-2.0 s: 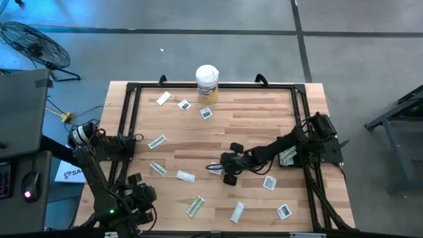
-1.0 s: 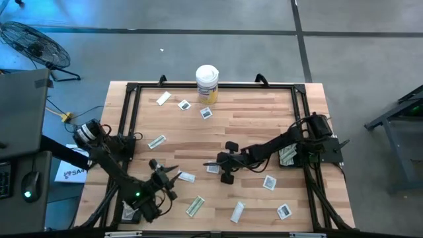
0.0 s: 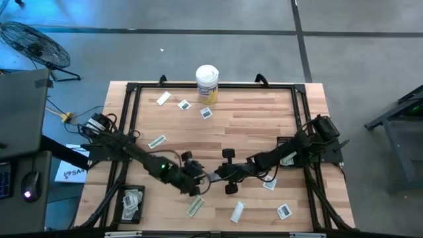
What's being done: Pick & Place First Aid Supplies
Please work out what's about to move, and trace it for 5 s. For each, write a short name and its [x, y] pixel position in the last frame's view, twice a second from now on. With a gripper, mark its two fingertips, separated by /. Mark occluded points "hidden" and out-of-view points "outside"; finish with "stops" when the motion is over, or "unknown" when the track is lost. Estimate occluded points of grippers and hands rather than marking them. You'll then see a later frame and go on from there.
small square wipe packet: [215, 177] [214, 179] [213, 180] hidden [136, 194] [135, 195] [133, 196] [133, 205] hidden hidden hidden
robot's left gripper: [204, 168]/[206, 176] [209, 167]/[211, 178] [209, 181]/[209, 182] [193, 196]/[193, 196] [160, 207]/[160, 207] [136, 217]/[136, 217] [132, 205]/[132, 205] [130, 195]/[130, 196] [129, 197]/[130, 201] [135, 195]/[138, 203] [155, 187]/[158, 196]
robot's right gripper: [215, 172]/[215, 172] [213, 174]/[213, 174] [210, 178]/[210, 178] [205, 179]/[204, 175] [205, 177]/[205, 172] [205, 178]/[205, 173] [204, 179]/[204, 174] [205, 180]/[205, 176] [206, 184]/[205, 179] [227, 175]/[227, 170] [261, 175]/[262, 171]

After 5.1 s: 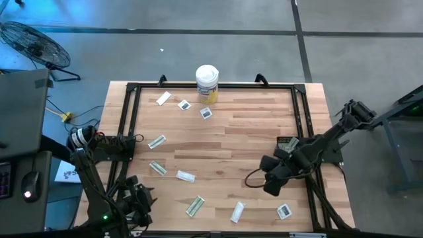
small square wipe packet: hidden [270, 183] [268, 183] hidden hidden hidden hidden hidden [235, 164] [235, 162] [234, 159]
robot's left gripper: [154, 189]/[157, 198] [153, 197]/[156, 206] [150, 208]/[153, 217] [153, 216]/[155, 225] [153, 219]/[155, 228] [153, 219]/[155, 228] [153, 219]/[155, 228] [153, 219]/[155, 228] [153, 219]/[155, 228] [159, 219]/[162, 228] [163, 218]/[166, 227]
robot's right gripper: [265, 178]/[267, 174] [267, 183]/[269, 179] [267, 187]/[269, 184] [261, 185]/[262, 182] [246, 172]/[247, 168] [252, 178]/[253, 174] [241, 173]/[242, 170] [232, 171]/[233, 167] [231, 162]/[231, 158] [231, 160]/[231, 157] [230, 158]/[230, 155]

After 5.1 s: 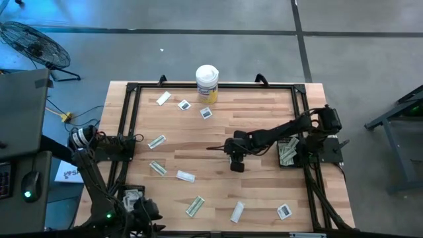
small square wipe packet: [234, 159] [235, 160] [233, 160] hidden [217, 166] [219, 165] hidden hidden hidden hidden hidden
robot's left gripper: [163, 218]/[166, 227] [164, 216]/[167, 225] [171, 198]/[174, 207] [185, 180]/[189, 187] [203, 171]/[207, 178] [214, 168]/[217, 174] [216, 165]/[217, 166] [209, 168]/[209, 168] [165, 194]/[165, 194] [129, 200]/[129, 200] [130, 193]/[130, 194]
robot's right gripper: [230, 157]/[230, 154] [231, 159]/[232, 156] [233, 157]/[233, 157] [220, 159]/[220, 159] [211, 163]/[211, 163] [213, 164]/[213, 164] [213, 165]/[213, 165] [214, 175]/[214, 172] [215, 183]/[216, 176] [213, 178]/[214, 171] [212, 175]/[213, 169]

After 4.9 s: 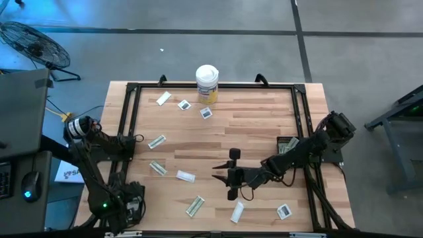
small square wipe packet: [284, 212] [284, 212] [284, 212] [284, 212] [284, 212] [284, 212] [271, 197] [249, 174] hidden [238, 169] [237, 169]
robot's left gripper: [129, 192]/[129, 193] [127, 193]/[128, 198] [153, 193]/[153, 199] [169, 176]/[171, 182] [176, 166]/[179, 171] [177, 164]/[179, 169] [177, 165]/[180, 170] [177, 165]/[180, 170] [180, 168]/[182, 173] stops
robot's right gripper: [212, 175]/[213, 169] [212, 181]/[212, 174] [220, 197]/[219, 191] [262, 204]/[263, 201] [283, 219]/[285, 216] [270, 214]/[272, 211] [277, 216]/[279, 214] [247, 193]/[248, 191] [230, 173]/[230, 170] [233, 167]/[233, 164] [233, 167]/[232, 164]

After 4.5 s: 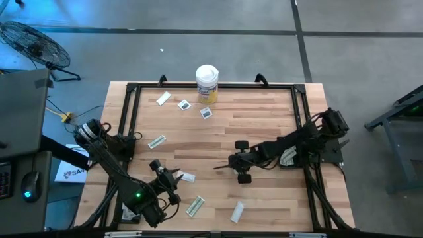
robot's left gripper: [181, 169]/[183, 174] [181, 169]/[184, 174] [181, 169]/[184, 174] [184, 172]/[187, 177] [196, 167]/[199, 172] [212, 166]/[215, 173] [218, 168]/[221, 175] [219, 165]/[220, 168] [210, 172]/[210, 172] [170, 184]/[170, 184] [133, 193]/[133, 193]
robot's right gripper: [233, 167]/[233, 164] [233, 167]/[232, 164] [232, 167]/[231, 164] [231, 161]/[231, 161] [220, 157]/[220, 157] [220, 165]/[220, 165] [221, 165]/[221, 165] [219, 167]/[219, 167] [218, 175]/[218, 175] [217, 178]/[217, 175] [215, 172]/[216, 170]

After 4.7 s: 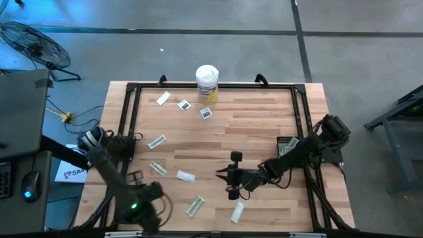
robot's left gripper: [145, 190]/[145, 190] [135, 194]/[136, 194] [134, 198]/[136, 202] [122, 201]/[126, 208] [151, 194]/[153, 202] [179, 170]/[182, 178] [179, 135]/[185, 140] [176, 132]/[182, 135] [194, 157]/[201, 159] [217, 164]/[223, 164] [219, 164]/[225, 164]

